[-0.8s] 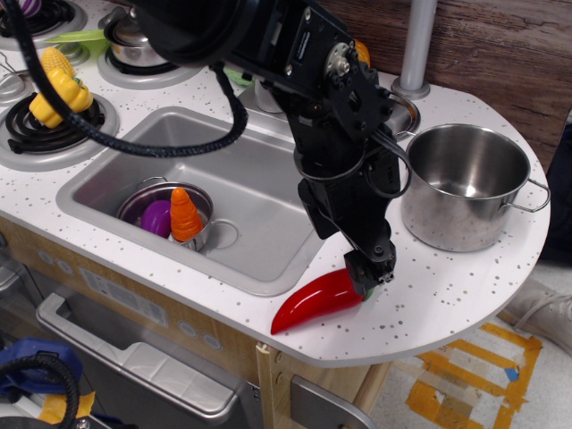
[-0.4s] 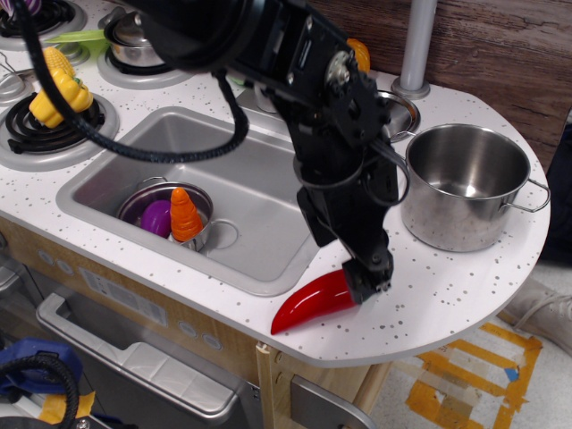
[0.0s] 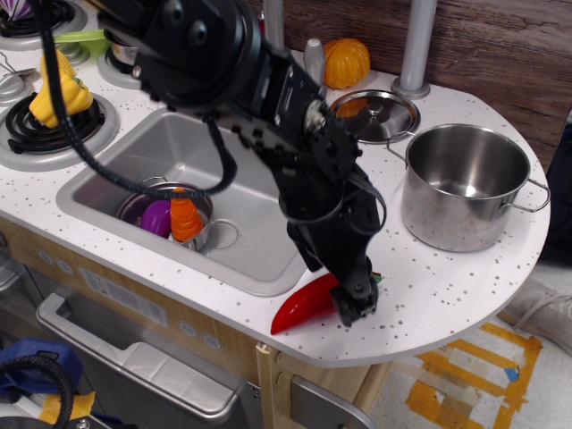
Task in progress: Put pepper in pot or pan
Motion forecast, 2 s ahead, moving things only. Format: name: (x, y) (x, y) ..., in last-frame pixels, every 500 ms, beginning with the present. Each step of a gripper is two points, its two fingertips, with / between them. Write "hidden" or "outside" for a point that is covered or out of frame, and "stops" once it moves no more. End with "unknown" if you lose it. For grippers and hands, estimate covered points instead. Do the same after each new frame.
red chili pepper: (325, 296) (322, 294) (356, 246) (400, 185) (425, 149)
black robot gripper: (349, 324)/(313, 270) (338, 318)/(313, 280) (371, 269)/(349, 234) (416, 209)/(393, 176) (442, 173)/(420, 140)

